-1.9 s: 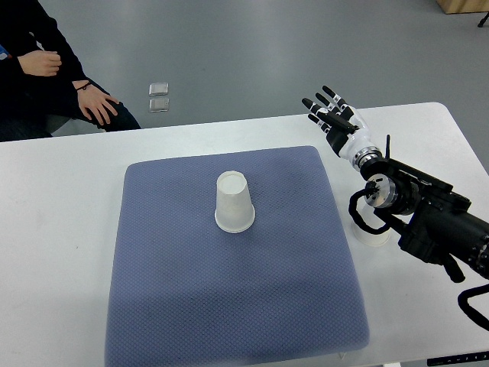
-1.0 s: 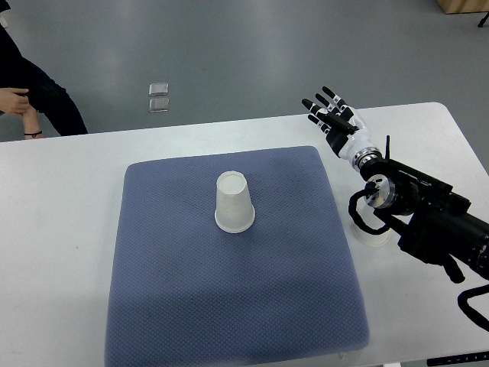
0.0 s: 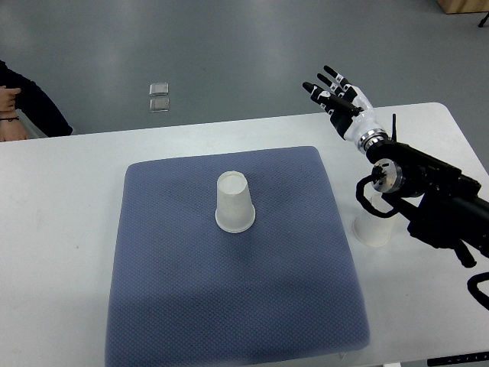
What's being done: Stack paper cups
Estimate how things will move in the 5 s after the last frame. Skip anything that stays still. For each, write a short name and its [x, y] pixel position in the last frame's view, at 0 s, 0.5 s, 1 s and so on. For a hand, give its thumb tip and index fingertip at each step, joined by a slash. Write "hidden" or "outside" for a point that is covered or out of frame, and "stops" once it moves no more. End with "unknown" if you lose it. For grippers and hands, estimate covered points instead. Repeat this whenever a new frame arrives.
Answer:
white paper cup: [376, 219] [376, 219] [376, 219] [376, 219] [376, 219] [376, 219] [376, 219] [376, 219] [375, 219] [373, 219] [365, 197]
black and white robot hand: [316, 96]/[304, 84] [309, 86]/[312, 34] [360, 157]/[328, 116] [401, 217]/[347, 186] [395, 226]/[343, 197] [392, 222]/[343, 191] [392, 229]/[344, 199] [388, 231]/[345, 206] [383, 231]/[347, 211] [378, 228]/[352, 213] [371, 207]/[344, 193]
human hand on the left: [20, 90]/[15, 96] [31, 111]/[34, 119] [36, 110]/[40, 118] [38, 109]/[42, 117] [37, 105]/[43, 113] [36, 102]/[42, 111] [37, 103]/[43, 111] stops
human hand on the right: [28, 137]/[23, 147] [34, 135]/[30, 142] [44, 135]/[39, 141] [50, 136]/[45, 141] stops

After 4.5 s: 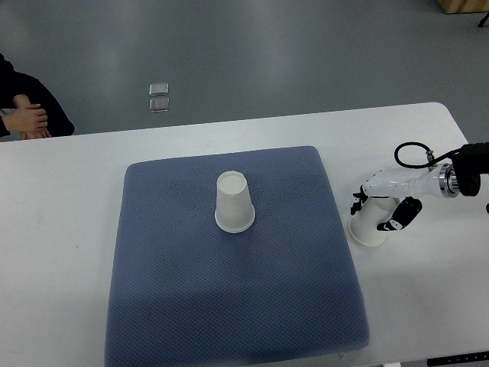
white paper cup: [373, 219] [365, 197] [358, 176] [350, 154] [285, 136] [231, 164] [228, 167] [230, 174] [234, 185] [234, 199] [234, 204]
black and white robot hand: [378, 228]/[352, 213] [371, 207]/[344, 193] [363, 186]/[335, 173] [355, 165]/[327, 153] [294, 145]/[261, 136] [240, 173]/[207, 169] [234, 177]/[202, 172] [236, 183]/[206, 178] [240, 193]/[209, 188] [243, 203]/[200, 193] [245, 202]/[195, 189]

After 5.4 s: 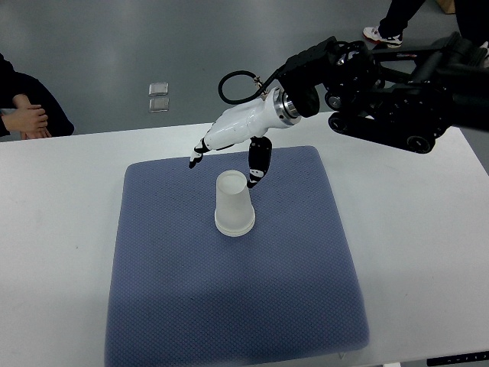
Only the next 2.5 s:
black and white robot hand: [249, 187]/[190, 167] [249, 148]/[190, 120] [235, 64]/[212, 2] [264, 44]/[280, 5] [286, 68]/[285, 43] [307, 93]/[290, 80]

